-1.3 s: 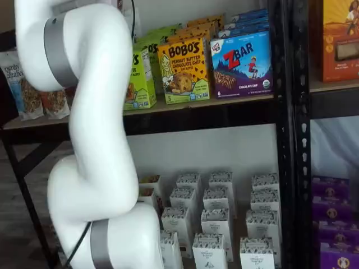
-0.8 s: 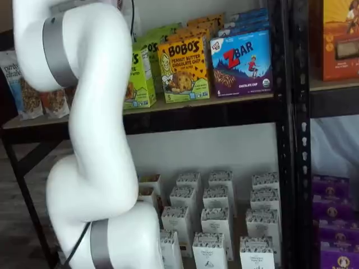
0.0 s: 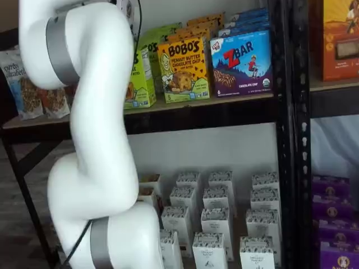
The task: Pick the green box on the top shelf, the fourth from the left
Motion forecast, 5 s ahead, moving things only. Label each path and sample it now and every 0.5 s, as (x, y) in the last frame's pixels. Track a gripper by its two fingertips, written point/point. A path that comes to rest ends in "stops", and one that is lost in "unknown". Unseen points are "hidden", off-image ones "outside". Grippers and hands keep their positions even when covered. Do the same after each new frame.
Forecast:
white gripper with black fingers: (122, 66)/(126, 61) (126, 70)/(131, 64) (129, 72)/(133, 67) (130, 75)/(135, 70) (131, 78)/(135, 72) (131, 79)/(136, 74) (131, 78)/(135, 74) (131, 78)/(135, 74) (131, 77)/(135, 73) (130, 76)/(134, 72) (129, 74)/(133, 70)

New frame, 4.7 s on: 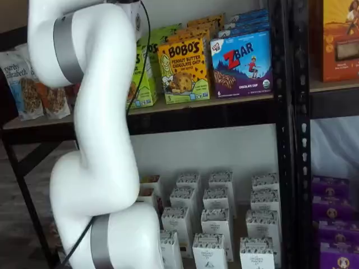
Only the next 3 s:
green Bobo's oat bites box: (131, 77) (130, 76) (128, 73) (124, 74) (123, 78) (123, 85) (123, 91)
white gripper with black fingers: (130, 76)/(134, 72) (128, 73)/(132, 69) (126, 70)/(130, 66) (123, 69)/(127, 65) (121, 72)/(125, 68) (120, 77)/(125, 73) (120, 82)/(125, 78)

